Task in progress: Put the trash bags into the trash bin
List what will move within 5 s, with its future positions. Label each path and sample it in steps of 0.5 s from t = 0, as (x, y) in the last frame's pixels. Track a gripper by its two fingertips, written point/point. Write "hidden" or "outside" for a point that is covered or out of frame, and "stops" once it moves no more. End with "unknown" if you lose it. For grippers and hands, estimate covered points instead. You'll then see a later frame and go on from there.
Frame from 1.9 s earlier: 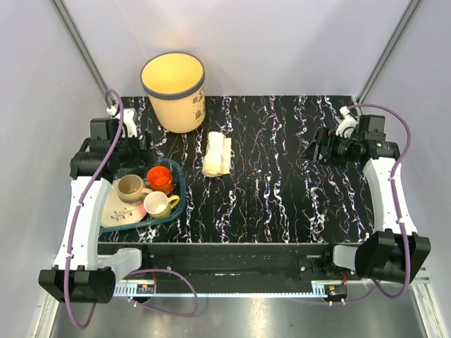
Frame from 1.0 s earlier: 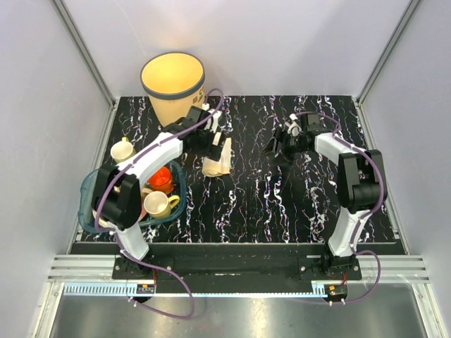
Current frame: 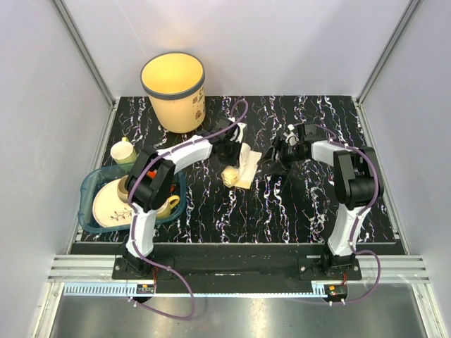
cream roll of trash bags: (235, 165) (236, 167) (236, 167) (243, 168) (251, 170) (237, 162) (234, 161) (244, 162) (262, 163) (267, 163) (259, 163)
white trash bag with yellow edge: (242, 167) (238, 167) (242, 168) (246, 168) (252, 170) (250, 161) (254, 158) (267, 154) (281, 146) (284, 141) (281, 143)
robot's left gripper: (237, 166)/(238, 166) (238, 168)/(238, 168) (238, 168)/(238, 168) (228, 171)/(243, 171) (230, 170)/(244, 169) (230, 169)/(242, 165) (222, 168)/(234, 163) (221, 169)/(235, 170) (240, 144)/(258, 151) (261, 155)/(274, 159) (258, 158)/(266, 159)
robot's right gripper: (259, 164)/(267, 172) (243, 164)/(246, 168) (252, 167)/(255, 170) (257, 170)/(257, 170) (262, 158)/(262, 158) (266, 144)/(266, 144) (269, 136)/(269, 136) (297, 129)/(297, 129) (305, 111)/(305, 111) (301, 108)/(301, 108) (299, 103)/(299, 103)

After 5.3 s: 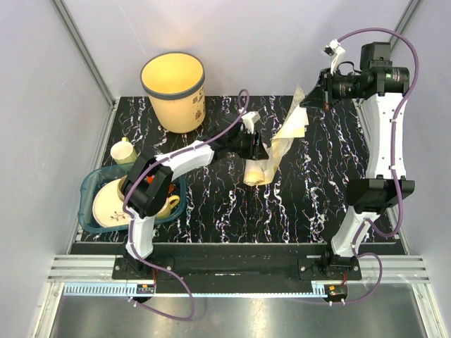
cream roll of trash bags: (254, 163) (253, 163) (249, 163) (246, 163) (247, 164) (247, 164) (247, 164) (242, 164) (238, 164) (238, 164) (231, 163)
white trash bag with yellow edge: (279, 146) (292, 168) (295, 170) (298, 172) (302, 173) (302, 173) (302, 173) (300, 174) (300, 174) stops
robot's left gripper: (261, 156)/(268, 157) (255, 162)/(261, 163) (270, 158)/(278, 162) (253, 164)/(262, 168) (224, 151)/(239, 156) (256, 145)/(274, 159) (246, 154)/(260, 169) (226, 151)/(242, 165) (215, 152)/(233, 158) (244, 149)/(263, 162) (222, 155)/(239, 168)
robot's right gripper: (302, 105)/(302, 105) (334, 150)/(334, 150) (349, 172)/(349, 172) (358, 171)/(358, 171) (359, 173)/(359, 173) (359, 173)/(359, 173) (359, 173)/(359, 173) (363, 174)/(363, 174) stops

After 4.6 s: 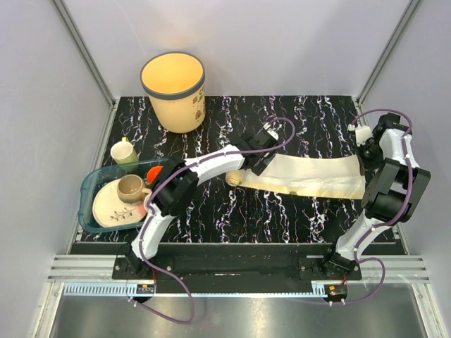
cream roll of trash bags: (238, 164) (228, 162) (223, 162) (223, 162) (223, 162) (223, 161) (223, 157) (223, 153) (227, 154) (230, 151) (229, 147)
white trash bag with yellow edge: (300, 175) (295, 173) (292, 174) (292, 176) (292, 176) (292, 176) (291, 179) (289, 182) (290, 183) stops
robot's left gripper: (236, 153)/(253, 166) (214, 152)/(232, 163) (208, 151)/(227, 158) (217, 145)/(237, 151) (219, 152)/(236, 157) (218, 156)/(231, 160) (225, 168)/(225, 169) (232, 150)/(232, 151) (237, 153)/(237, 154) (238, 146)/(238, 147) (235, 144)/(235, 144)
robot's right gripper: (363, 174)/(363, 174) (364, 174)/(364, 174) (366, 175)/(366, 175) (346, 167)/(362, 161) (275, 152)/(288, 140) (265, 149)/(277, 140) (265, 161)/(273, 150) (266, 153)/(270, 134) (257, 161)/(258, 140) (251, 156)/(251, 156) (254, 160)/(254, 160)

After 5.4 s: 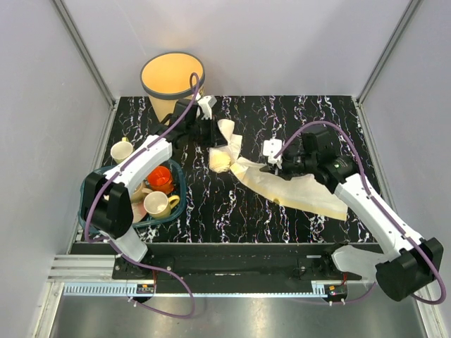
cream roll of trash bags: (224, 146) (196, 134) (167, 122) (139, 113) (133, 115) (138, 121) (138, 124) stops
white trash bag with yellow edge: (292, 189) (294, 191) (295, 194) (296, 195) (293, 191) (286, 185) (282, 184) stops
robot's left gripper: (225, 142)/(225, 142) (208, 140)/(209, 140) (189, 130)/(190, 130) (129, 105)/(130, 104) (132, 107)/(133, 107) (137, 118)/(139, 118) (129, 124)/(141, 122) (124, 115)/(142, 112) (123, 92)/(141, 95) (166, 130)/(177, 134) (166, 135)/(178, 137)
robot's right gripper: (261, 169)/(261, 169) (275, 185)/(275, 185) (278, 185)/(278, 185) (277, 182)/(277, 182) (272, 177)/(272, 177) (254, 154)/(254, 154) (245, 150)/(255, 135) (279, 166)/(288, 151) (280, 194)/(284, 183) (238, 187)/(244, 176) (221, 193)/(226, 182)

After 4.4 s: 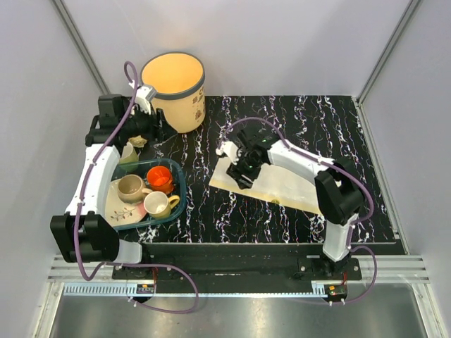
white trash bag with yellow edge: (280, 184) (280, 185) (281, 185) (281, 185) (281, 185) (280, 184) (277, 183) (269, 176) (255, 170) (244, 168) (219, 164)
robot's left gripper: (165, 127)/(176, 131) (166, 135)/(178, 137) (167, 136)/(179, 137) (170, 137)/(182, 138) (167, 137)/(179, 137) (165, 138)/(178, 138) (165, 140)/(178, 139) (178, 145)/(192, 149) (206, 120)/(217, 145) (194, 117)/(206, 133) (175, 120)/(178, 122)
robot's right gripper: (241, 188)/(247, 176) (221, 191)/(227, 180) (225, 185)/(225, 185) (224, 165)/(232, 152) (220, 183)/(230, 171) (219, 187)/(226, 180) (223, 183)/(223, 183) (238, 147)/(238, 147) (243, 145)/(243, 145) (255, 141)/(255, 141) (260, 133)/(260, 133)

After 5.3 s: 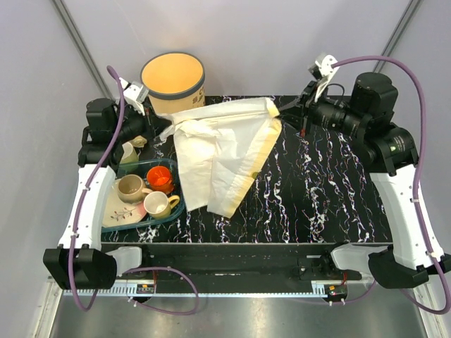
white trash bag with yellow edge: (221, 151) (237, 135) (250, 125) (259, 152) (262, 179) (259, 191) (259, 191) (267, 185) (281, 176) stops
robot's left gripper: (170, 121)/(171, 121) (158, 116)/(158, 116) (165, 133)/(165, 133) (198, 109)/(198, 109) (209, 130)/(209, 130) (210, 144)/(210, 144) (205, 150)/(205, 150) (198, 145)/(198, 145) (193, 152)/(193, 152) (199, 133)/(206, 140) (214, 161)/(218, 163)
robot's right gripper: (275, 111)/(275, 111) (303, 93)/(303, 93) (328, 105)/(328, 105) (330, 77)/(330, 77) (302, 122)/(302, 122) (296, 147)/(308, 143) (278, 187)/(284, 184) (296, 182)/(301, 179) (315, 174)/(320, 170) (313, 176)/(317, 172) (311, 178)/(316, 174)

